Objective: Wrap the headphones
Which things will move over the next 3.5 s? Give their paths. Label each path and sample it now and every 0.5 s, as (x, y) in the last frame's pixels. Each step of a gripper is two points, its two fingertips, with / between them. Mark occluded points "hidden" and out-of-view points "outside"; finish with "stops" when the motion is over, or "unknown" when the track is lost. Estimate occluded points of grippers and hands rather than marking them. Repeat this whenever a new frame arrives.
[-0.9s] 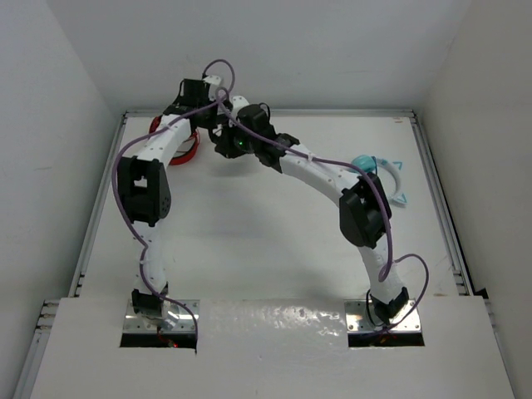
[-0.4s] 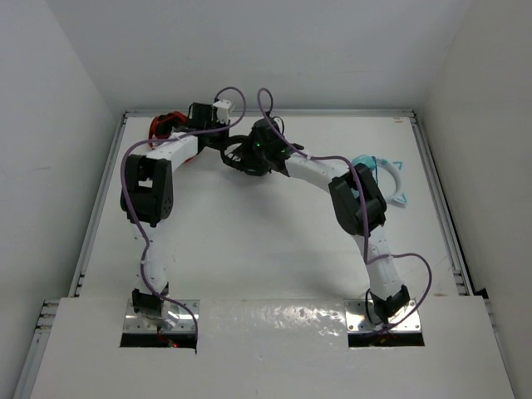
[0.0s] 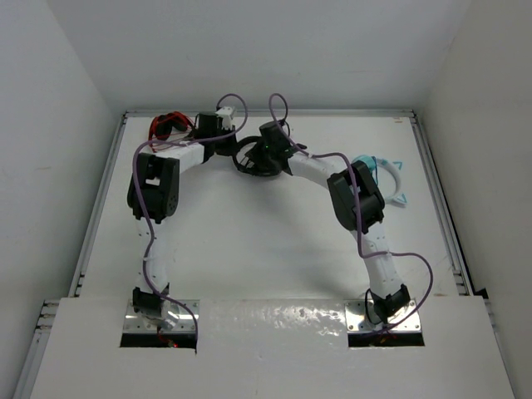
robot's left gripper: (238, 148)/(238, 148) (239, 152)/(240, 152) (240, 154)/(243, 155) (240, 148)/(247, 148) (236, 138)/(246, 138) (208, 101)/(227, 102) (80, 116)/(108, 109) (104, 124)/(132, 119)
robot's right gripper: (250, 153)/(253, 156) (250, 147)/(259, 155) (258, 134)/(268, 142) (258, 115)/(271, 124) (268, 92)/(283, 101) (319, 95)/(338, 105) (390, 151)/(415, 168) (394, 150)/(416, 171)

